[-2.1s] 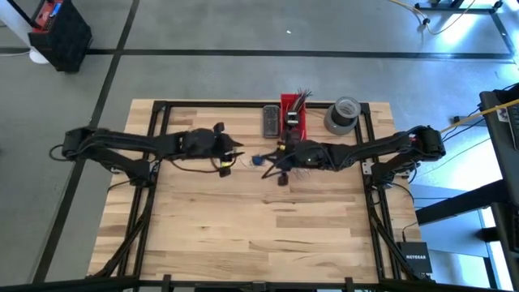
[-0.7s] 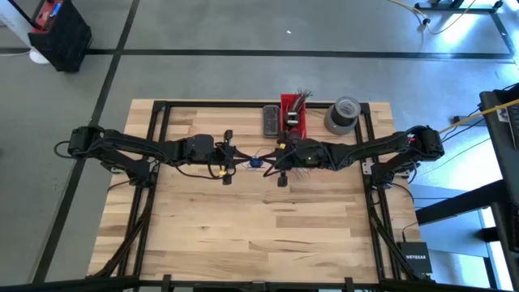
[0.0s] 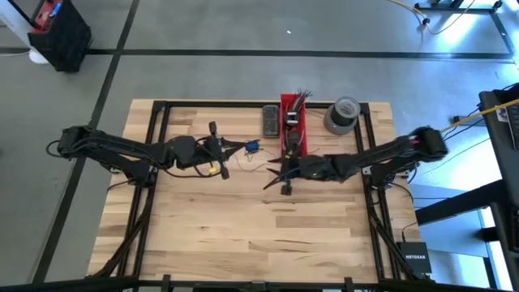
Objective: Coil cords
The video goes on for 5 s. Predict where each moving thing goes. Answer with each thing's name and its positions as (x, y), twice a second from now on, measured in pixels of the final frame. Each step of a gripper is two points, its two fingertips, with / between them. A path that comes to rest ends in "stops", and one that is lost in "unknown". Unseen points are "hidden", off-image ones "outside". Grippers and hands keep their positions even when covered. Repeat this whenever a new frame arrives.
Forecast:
blue wire spool: (252, 147) (250, 148) (248, 150) (251, 152) (260, 151) (265, 147) stops
thin white cord: (252, 165) (251, 165) (250, 166) (258, 166) (255, 178) (258, 174) (260, 173) stops
robot's left gripper: (246, 145)/(246, 145) (245, 144)/(245, 144) (242, 146)/(242, 146) (243, 149)/(243, 149) (256, 150)/(256, 150) (259, 144)/(259, 144) stops
robot's right gripper: (268, 167)/(269, 161) (252, 164)/(253, 158) (265, 154)/(265, 153) (274, 145)/(274, 144) (254, 157)/(254, 157) (254, 158)/(254, 157) (261, 156)/(263, 152) (275, 171)/(277, 162) (265, 186)/(267, 178) (260, 186)/(261, 179) (259, 181)/(260, 181)

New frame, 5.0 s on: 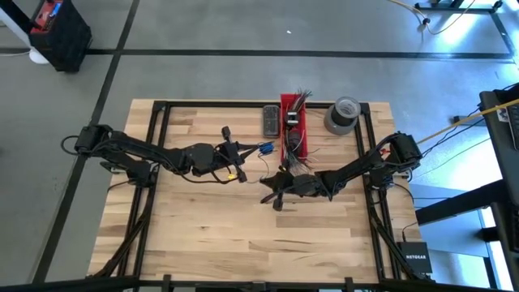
blue wire spool: (266, 148) (259, 159) (256, 156) (263, 152) (266, 151) (265, 151) (265, 151) (265, 152) (264, 153) (260, 160) (260, 160)
thin white cord: (263, 172) (262, 165) (263, 162) (261, 159) (261, 160) (258, 162) (256, 164) (255, 165) (257, 163) (264, 160) (275, 168)
robot's left gripper: (259, 146)/(259, 146) (252, 158)/(252, 158) (249, 154)/(249, 154) (258, 148)/(258, 148) (260, 148)/(260, 148) (260, 148)/(260, 148) (258, 149)/(258, 149) (258, 150)/(258, 150) (258, 149)/(258, 149) (250, 159)/(250, 159) (254, 157)/(254, 157)
robot's right gripper: (259, 181)/(260, 181) (267, 170)/(267, 169) (277, 160)/(277, 160) (262, 164)/(262, 164) (252, 162)/(252, 162) (263, 164)/(265, 159) (271, 179)/(274, 171) (261, 173)/(262, 165) (259, 170)/(260, 168) (272, 159)/(273, 158) (280, 161)/(280, 160)

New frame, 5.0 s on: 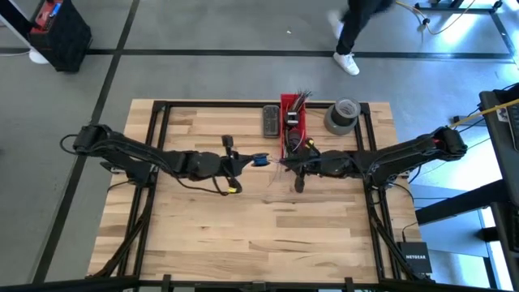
blue wire spool: (260, 160) (268, 155) (272, 157) (271, 157) (270, 157) (267, 159) (262, 165) (259, 169) (267, 162) (265, 167) (248, 190)
thin white cord: (275, 168) (271, 164) (268, 166) (266, 168) (264, 169) (263, 168) (267, 166) (269, 165) (266, 167) (261, 173) (252, 183)
robot's left gripper: (254, 157)/(254, 157) (262, 152)/(262, 152) (267, 155)/(267, 155) (268, 155)/(268, 155) (265, 154)/(265, 154) (264, 155)/(264, 155) (262, 158)/(262, 158) (254, 164)/(254, 164) (265, 156)/(265, 156) stops
robot's right gripper: (280, 161)/(280, 160) (267, 172)/(267, 172) (259, 170)/(259, 169) (265, 169)/(265, 168) (277, 177)/(279, 168) (267, 186)/(268, 177) (270, 175)/(270, 174) (280, 162)/(280, 161) (264, 173)/(264, 173) (260, 164)/(260, 164) (268, 162)/(268, 162)

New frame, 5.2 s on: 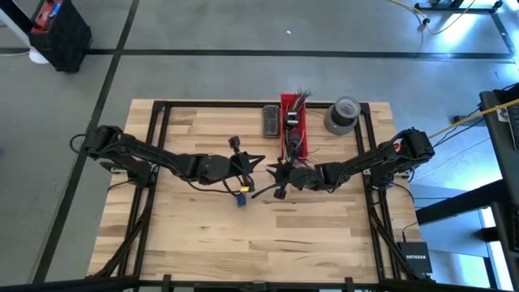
blue wire spool: (241, 200) (238, 218) (247, 227) (250, 226) (252, 209) (253, 176) (254, 166) (252, 171) (254, 177) (257, 193) (253, 198)
thin white cord: (249, 187) (252, 199) (258, 208) (261, 209) (260, 199) (259, 173) (262, 165) (261, 171) (260, 175) (257, 184) (252, 188)
robot's left gripper: (264, 156)/(264, 157) (248, 170)/(248, 176) (239, 215)/(236, 220) (245, 221)/(243, 225) (242, 215)/(242, 215) (244, 172)/(244, 172) (246, 172)/(246, 172) (246, 176)/(246, 176) (245, 175)/(245, 176) (249, 193)/(249, 193) (247, 209)/(247, 209)
robot's right gripper: (266, 168)/(267, 165) (268, 173)/(271, 164) (267, 179)/(269, 170) (268, 179)/(270, 170) (268, 178)/(270, 169) (270, 172)/(272, 162) (271, 166)/(273, 155) (266, 168)/(268, 157) (263, 165)/(264, 164) (255, 170)/(255, 169) (249, 174)/(249, 173)

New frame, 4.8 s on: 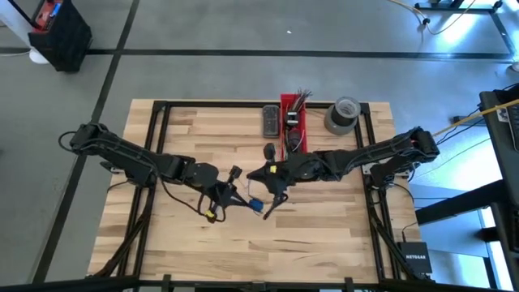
blue wire spool: (255, 205) (249, 186) (249, 185) (253, 199) (247, 174) (245, 178) (247, 195) (247, 195) (248, 193) (251, 200) (249, 190)
thin white cord: (250, 188) (255, 188) (258, 183) (259, 176) (250, 166) (242, 169) (242, 182) (245, 181) (254, 181) (259, 188) (262, 194)
robot's left gripper: (247, 205)/(247, 205) (246, 194)/(246, 194) (241, 185)/(241, 185) (242, 212)/(242, 213) (238, 179)/(238, 179) (237, 181)/(237, 181) (238, 195)/(238, 195) (238, 196)/(238, 197) (239, 189)/(239, 189) (242, 194)/(242, 194) (245, 203)/(245, 203)
robot's right gripper: (247, 174)/(247, 174) (266, 176)/(266, 175) (277, 177)/(277, 176) (263, 143)/(263, 142) (277, 168)/(277, 167) (281, 178)/(281, 168) (244, 175)/(245, 165) (241, 174)/(241, 171) (267, 178)/(267, 177) (265, 181)/(265, 181) (263, 168)/(263, 167)

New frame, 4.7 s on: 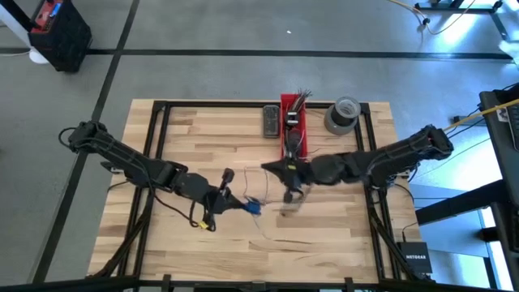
blue wire spool: (253, 207) (247, 181) (242, 166) (242, 220) (241, 232) (249, 182) (250, 178) (250, 179) stops
thin white cord: (257, 193) (263, 194) (255, 194) (258, 181) (267, 203) (266, 185) (260, 182) stops
robot's left gripper: (244, 206)/(244, 206) (237, 179)/(237, 179) (236, 170)/(236, 170) (238, 220)/(237, 220) (233, 229)/(233, 229) (242, 185)/(242, 186) (242, 182)/(242, 182) (242, 182)/(242, 182) (242, 182)/(242, 182) (242, 182)/(242, 182) (244, 201)/(244, 201)
robot's right gripper: (262, 166)/(262, 166) (275, 171)/(275, 171) (288, 179)/(288, 179) (288, 132)/(289, 131) (293, 148)/(294, 145) (275, 178)/(275, 168) (269, 189)/(267, 179) (270, 198)/(268, 188) (269, 194)/(268, 188) (268, 191)/(268, 190) (270, 185)/(270, 184)

